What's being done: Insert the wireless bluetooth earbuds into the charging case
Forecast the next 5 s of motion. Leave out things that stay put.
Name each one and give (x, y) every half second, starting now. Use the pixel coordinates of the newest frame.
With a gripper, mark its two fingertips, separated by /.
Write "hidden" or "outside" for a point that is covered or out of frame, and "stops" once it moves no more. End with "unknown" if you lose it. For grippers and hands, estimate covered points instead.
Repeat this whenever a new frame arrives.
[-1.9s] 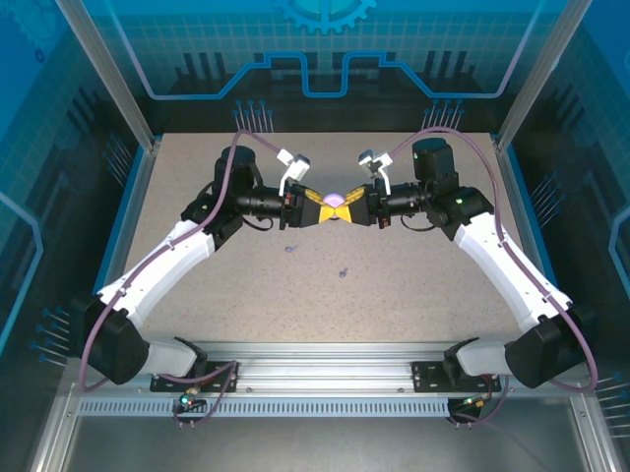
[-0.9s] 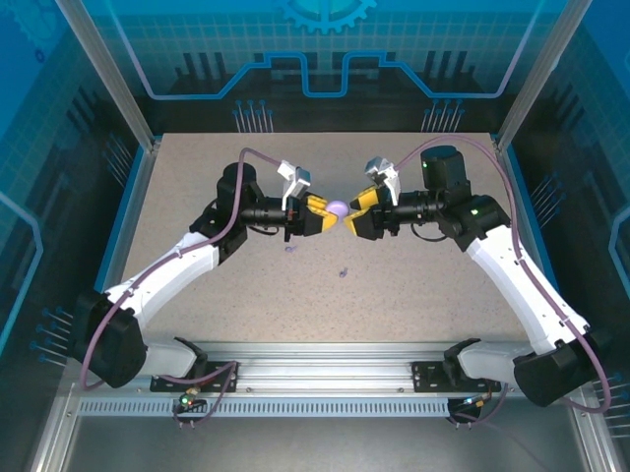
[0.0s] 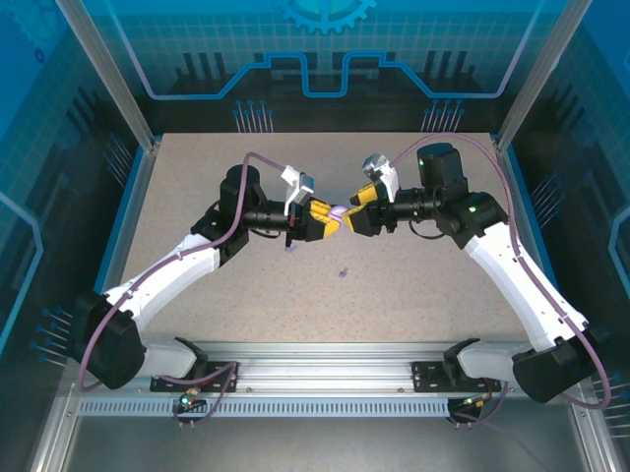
purple charging case: (338, 216) (339, 219) (338, 220) (330, 218) (320, 221) stops
purple earbud: (344, 272) (344, 272) (344, 272) (344, 272) (344, 272) hidden hidden hidden hidden (330, 260) (330, 260)
robot's left gripper: (338, 219)/(338, 225) (338, 223)/(339, 229) (337, 225)/(337, 231) (326, 220)/(327, 225) (319, 224)/(320, 230) stops
robot's right gripper: (344, 217)/(352, 202) (347, 210)/(357, 195) (359, 205)/(373, 191) (367, 224)/(383, 217) (355, 269)/(366, 265) (348, 280)/(353, 278) (344, 282)/(349, 280) (341, 279)/(346, 278) (327, 267)/(332, 267) (328, 249)/(334, 249) (329, 243)/(333, 243)

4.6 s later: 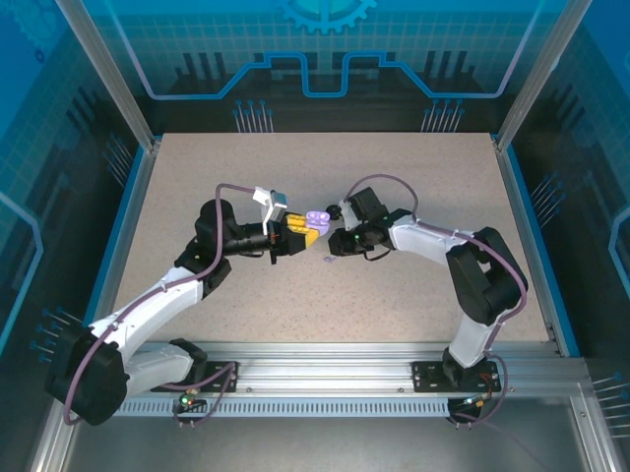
robot's right gripper: (331, 249)/(337, 248) (331, 246)/(334, 245) (334, 252)/(337, 251) (334, 257)/(338, 256) (332, 263)/(336, 262) (329, 264)/(335, 262) (320, 258)/(330, 253) (323, 264)/(332, 259) stops

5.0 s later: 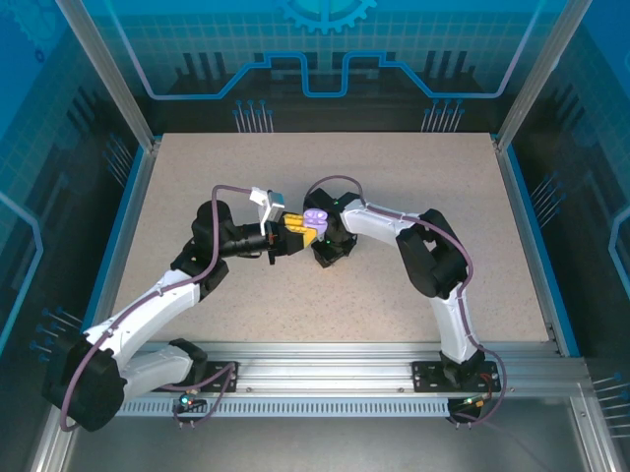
purple charging case: (315, 221) (314, 223) (313, 220) (314, 216) (318, 214) (328, 216) (335, 216) (338, 214) stops
robot's left gripper: (313, 226)/(315, 231) (312, 227)/(314, 232) (311, 223)/(313, 228) (312, 220)/(315, 223) (316, 217)/(319, 220) (326, 219)/(328, 223) (336, 221)/(338, 225) (337, 218)/(340, 222) stops
robot's right gripper: (325, 264)/(332, 260) (328, 261)/(332, 259) (344, 247)/(348, 247) (359, 223)/(362, 223) (360, 204)/(363, 204) (354, 201)/(357, 200) (347, 203)/(350, 201) stops

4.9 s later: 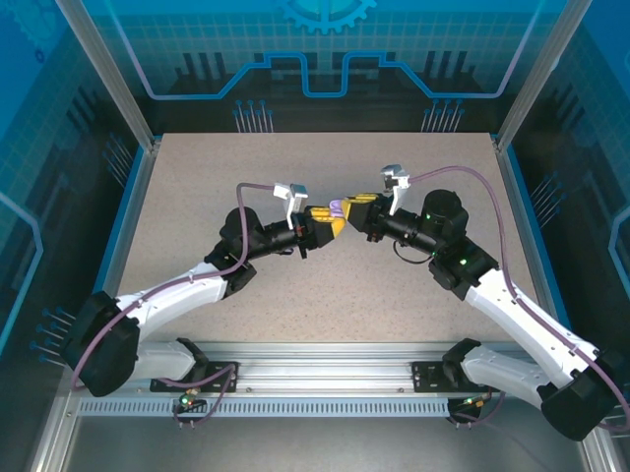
purple charging case: (340, 212) (339, 211) (339, 210) (339, 209) (338, 208) (338, 208) (339, 208) (339, 209) (338, 209) (337, 209) (319, 207)
purple earbud: hidden hidden hidden hidden (344, 203) (344, 203) (344, 203) (344, 204) (343, 205) (343, 205) (325, 204)
robot's left gripper: (341, 216)/(343, 220) (340, 215)/(342, 219) (339, 214)/(341, 218) (338, 213)/(341, 217) (338, 212)/(341, 216) (339, 212)/(342, 216) (340, 212)/(343, 217) (340, 212)/(343, 217) (340, 213)/(342, 218) (338, 214)/(340, 218) (311, 209)/(315, 212)
robot's right gripper: (344, 203)/(348, 200) (345, 202)/(349, 200) (346, 202)/(350, 200) (347, 202)/(350, 200) (347, 200)/(350, 198) (348, 198)/(351, 196) (347, 199)/(350, 198) (346, 203)/(349, 201) (345, 207)/(354, 202) (352, 212)/(365, 204) (365, 214)/(383, 208)

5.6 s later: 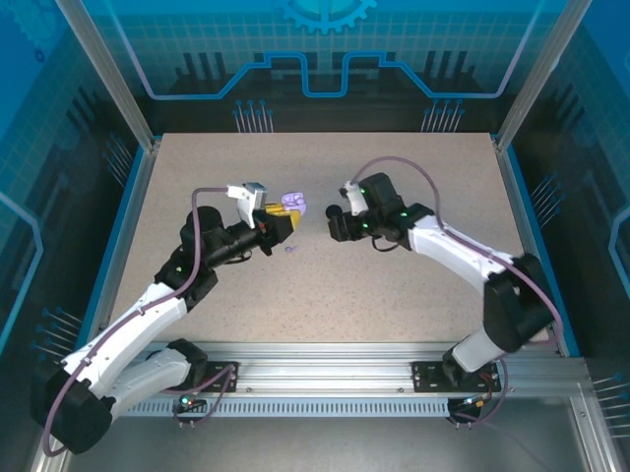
robot's right gripper: (332, 228)/(345, 224) (296, 237)/(302, 234) (289, 239)/(293, 237) (293, 245)/(297, 243) (293, 249)/(297, 247) (291, 259)/(296, 255) (285, 257)/(295, 251) stops

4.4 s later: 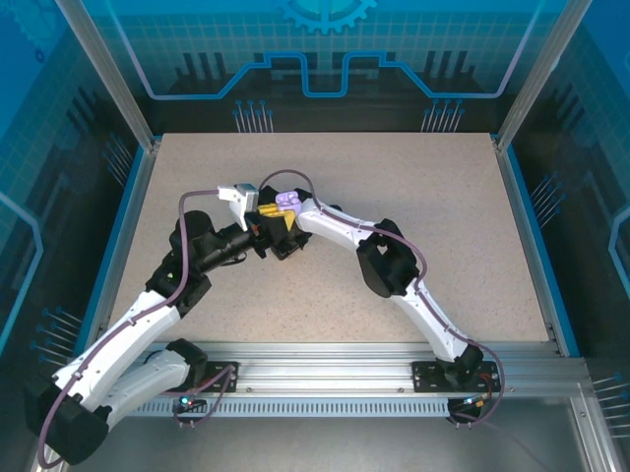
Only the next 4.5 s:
purple charging case: (288, 205) (288, 205) (288, 205) (289, 205) (295, 207) (305, 207) (317, 209) (331, 213) (340, 215) (341, 215)
purple earbud: (293, 201) (293, 201) (293, 201) (295, 201) (300, 203) (311, 204) (323, 206) (337, 210) (345, 211) hidden
robot's left gripper: (287, 209)/(291, 212) (287, 209)/(291, 212) (287, 209)/(291, 212) (288, 209)/(292, 213) (293, 213)/(298, 215) (305, 212)/(308, 215) (315, 213)/(319, 215) (330, 218)/(333, 222) (340, 219)/(342, 224) (342, 221)/(344, 225)
robot's right gripper: (283, 255)/(293, 249) (285, 254)/(291, 250) (292, 250)/(298, 248) (317, 244)/(323, 243) (338, 228)/(343, 229) (349, 203)/(354, 203) (359, 192)/(363, 191) (351, 198)/(355, 195) (343, 205)/(346, 200) (339, 207)/(343, 202)

